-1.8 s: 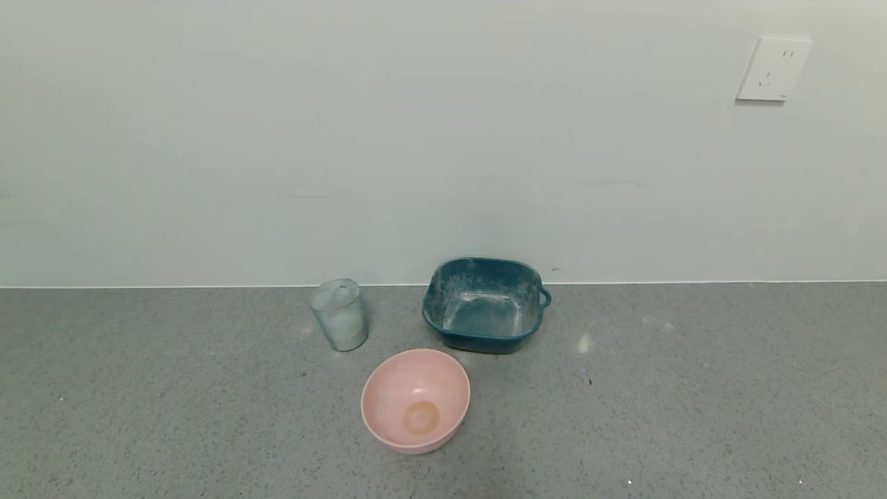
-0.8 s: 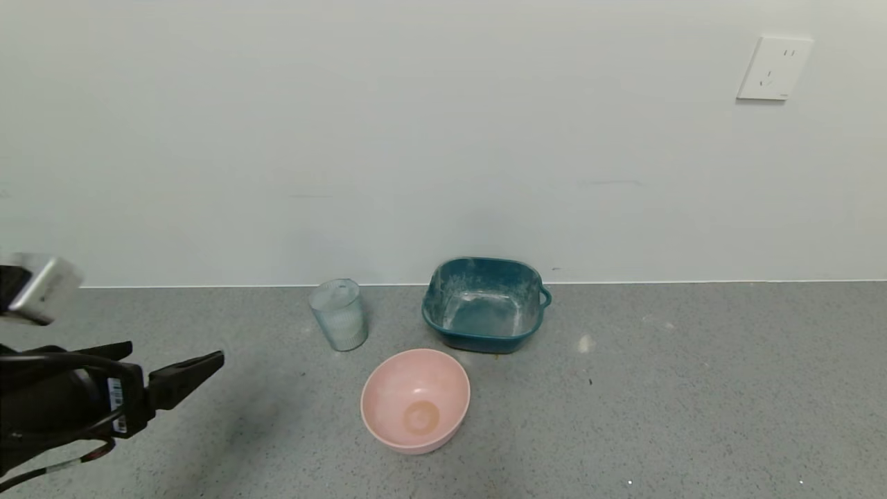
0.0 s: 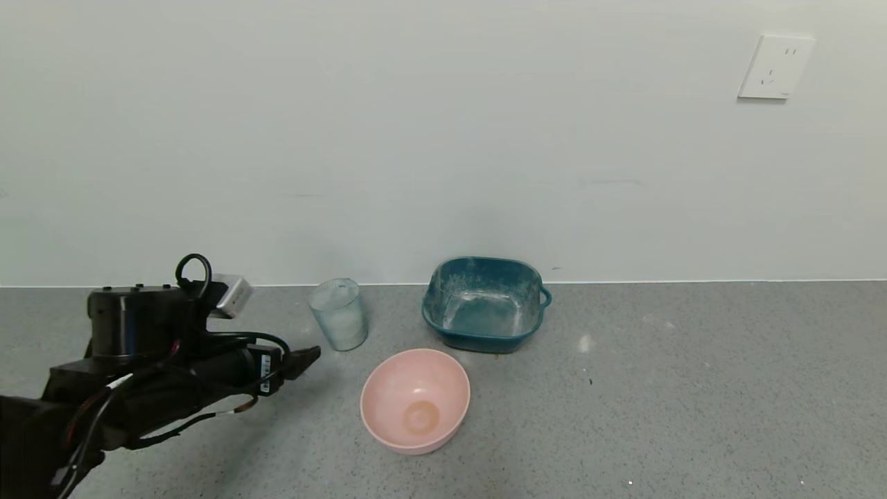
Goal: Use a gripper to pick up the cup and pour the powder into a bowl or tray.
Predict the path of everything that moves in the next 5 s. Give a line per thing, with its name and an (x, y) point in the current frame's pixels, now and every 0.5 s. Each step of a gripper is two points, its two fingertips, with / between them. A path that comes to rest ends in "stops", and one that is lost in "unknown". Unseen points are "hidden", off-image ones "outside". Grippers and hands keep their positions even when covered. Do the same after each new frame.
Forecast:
robot's left gripper: (251, 342)/(314, 350) (284, 352)/(340, 360) (299, 337)/(352, 344) (306, 333)/(358, 339) (309, 322)/(360, 327) (312, 322)/(363, 327) (313, 321)/(364, 326) (314, 321)/(365, 326) (314, 320)/(364, 322) stops

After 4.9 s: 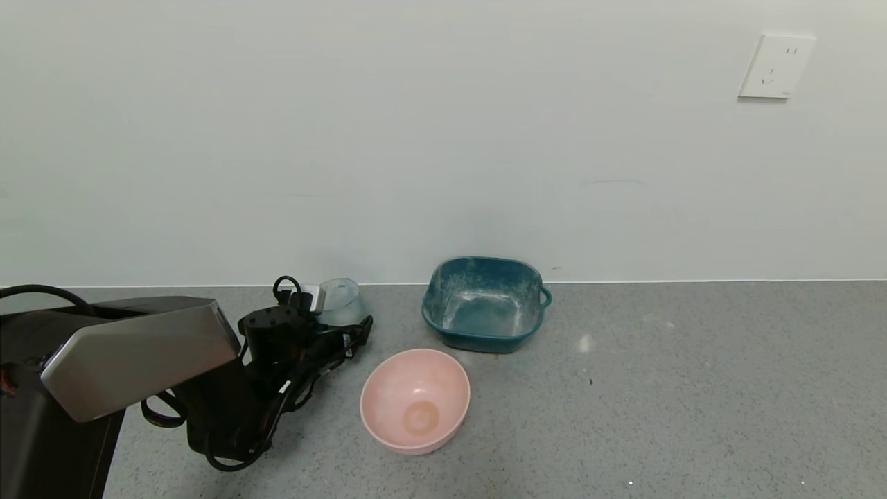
translucent ribbed cup: (340, 315) (342, 313) (342, 313) (338, 305) (349, 272) (381, 253) (401, 247) (412, 253) (421, 260) (423, 259) (430, 256)
robot's left gripper: (317, 315)/(367, 317) (324, 314)/(363, 315) (325, 314)/(362, 316) (319, 309)/(357, 310) (324, 275)/(366, 280) (350, 248)/(393, 262) (363, 240)/(403, 264) (382, 229)/(416, 261) (400, 239)/(427, 275) (407, 247)/(427, 285) (414, 242)/(428, 281)

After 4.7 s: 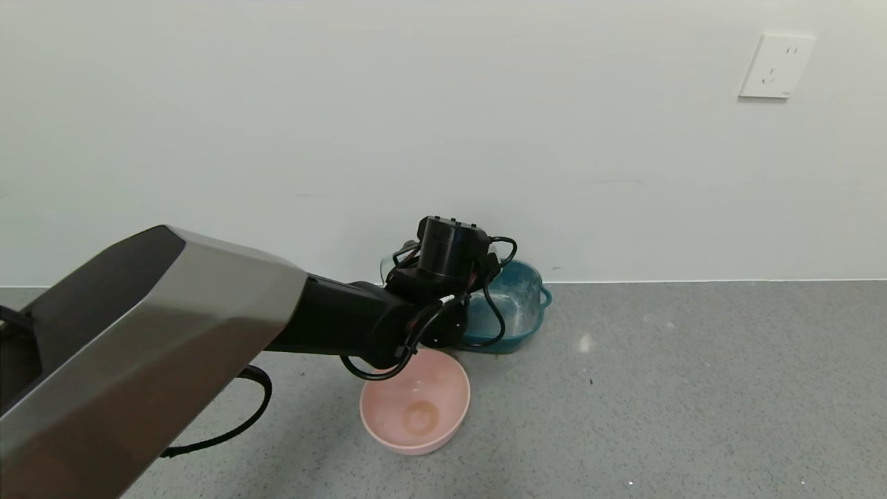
translucent ribbed cup: (424, 258) (436, 254) (442, 245) (448, 250) (449, 253) stops
robot's left gripper: (409, 246)/(426, 284) (422, 239)/(432, 279) (432, 223)/(435, 263) (439, 226)/(437, 266) (444, 229)/(436, 268) (450, 232)/(437, 271) (451, 233)/(439, 271) (451, 234)/(439, 272) (451, 235)/(439, 273) (452, 232)/(441, 270) (448, 231)/(445, 270)

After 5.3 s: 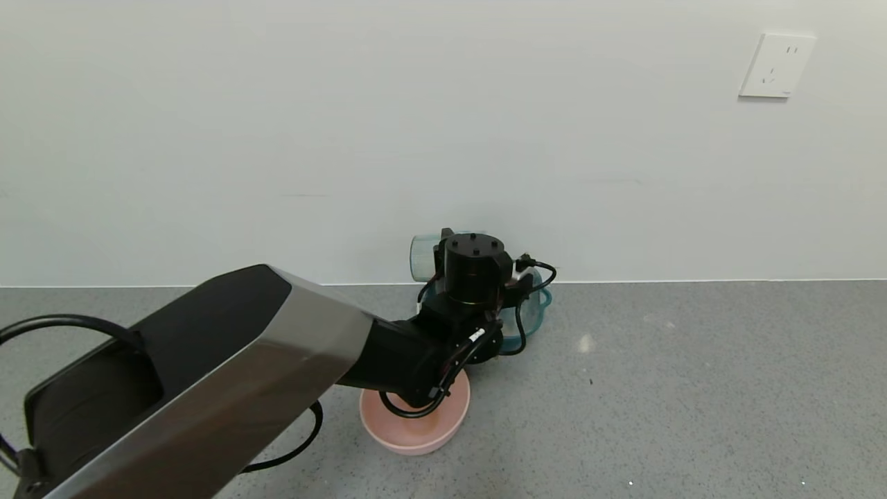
translucent ribbed cup: (452, 256) (417, 256) (385, 256) (370, 264) (358, 273) (344, 282) (338, 293) (336, 307) (334, 315) stops
robot's left gripper: (443, 235)/(446, 274) (397, 243)/(415, 281) (342, 241)/(374, 274) (320, 257)/(361, 278) (328, 275)/(372, 283) (313, 284)/(356, 285) (311, 299)/(353, 294) (313, 314)/(354, 308) (313, 322)/(353, 316) (310, 326)/(356, 318) (303, 327)/(356, 319)

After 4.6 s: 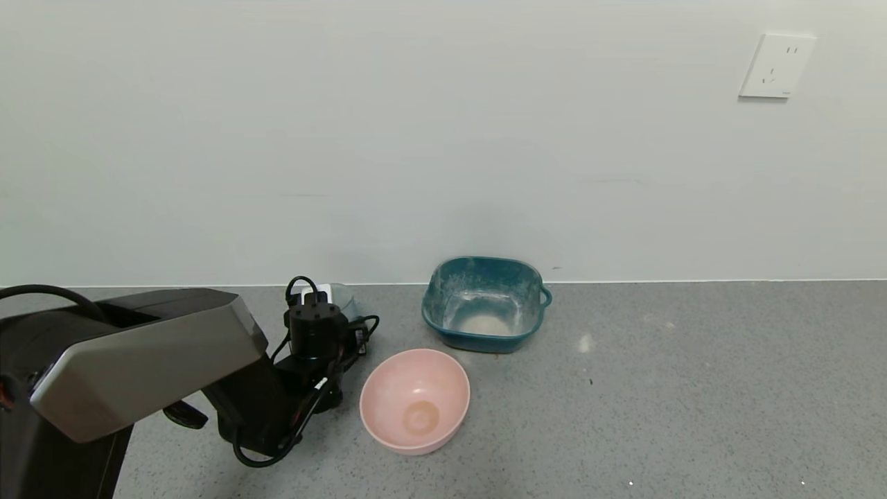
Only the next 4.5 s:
robot's left gripper: (309, 326)/(357, 319) (299, 326)/(354, 319) (251, 300)/(323, 296) (147, 296)/(244, 303) outside/(105, 373) outside outside outside outside outside

